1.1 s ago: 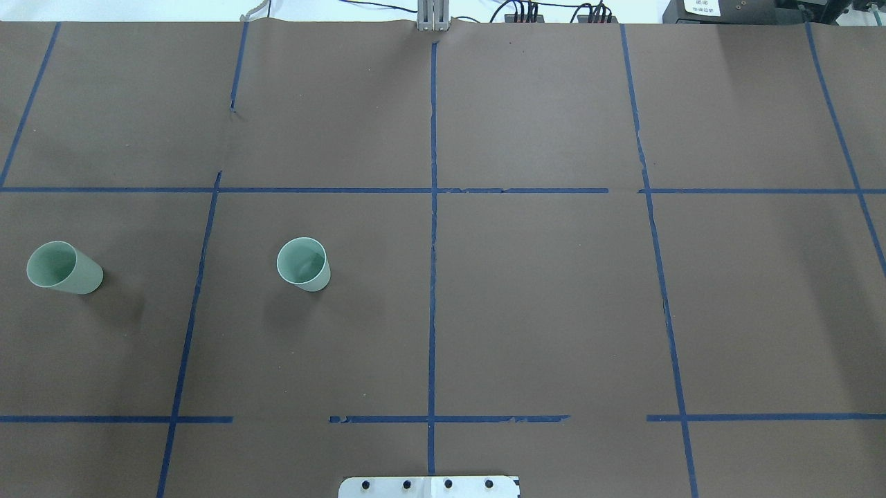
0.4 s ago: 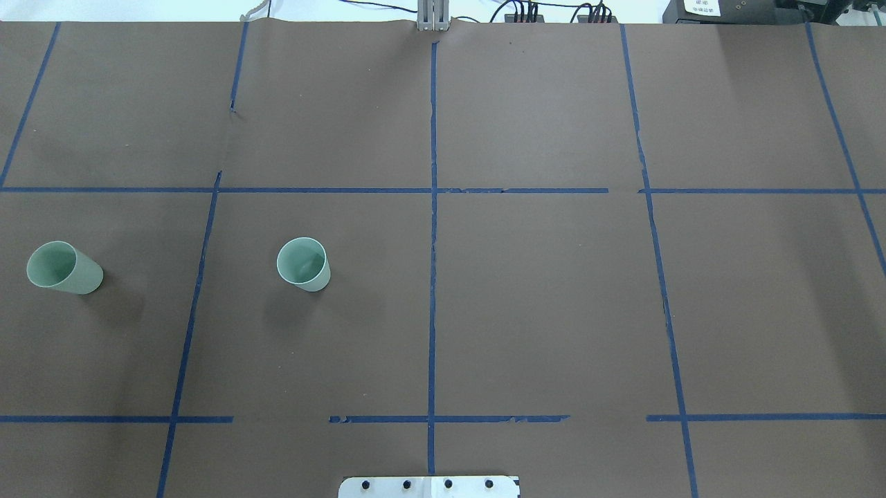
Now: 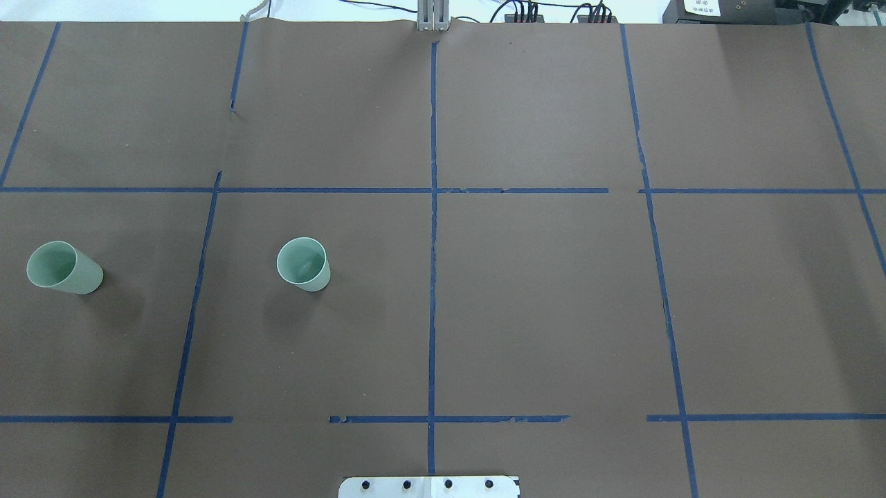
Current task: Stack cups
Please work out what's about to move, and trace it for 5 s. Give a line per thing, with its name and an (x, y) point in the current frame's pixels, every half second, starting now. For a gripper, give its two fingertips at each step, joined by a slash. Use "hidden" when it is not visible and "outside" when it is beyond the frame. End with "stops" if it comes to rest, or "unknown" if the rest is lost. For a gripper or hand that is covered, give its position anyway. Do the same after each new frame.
pale green cup: (64, 268) (64, 268) (64, 268) (64, 268) (64, 268) (69, 260) (81, 233) (118, 173) (222, 185) (287, 229) (292, 245)
robot's left gripper: outside outside outside/(11, 225) outside/(44, 241) (15, 252)/(51, 251) (39, 250)/(40, 250) (46, 232)/(48, 232) (76, 158)/(77, 158) (198, 181)/(199, 181) (259, 231)/(260, 231) (264, 238)/(265, 238)

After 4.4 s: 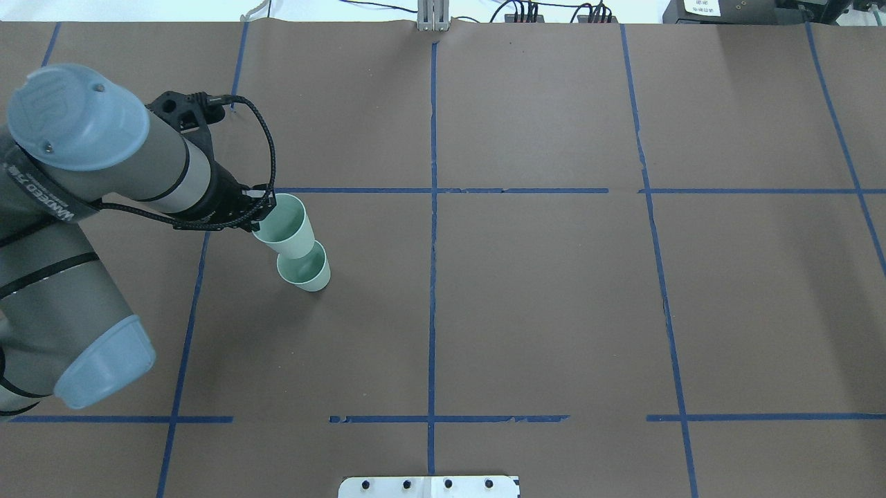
pale green cup: (285, 225) (291, 241) (297, 257) stops
robot's left gripper: (252, 223)/(254, 223) (264, 238)/(265, 238) (257, 239)/(274, 235) (213, 233)/(273, 220) (60, 188)/(124, 193) outside outside outside stops

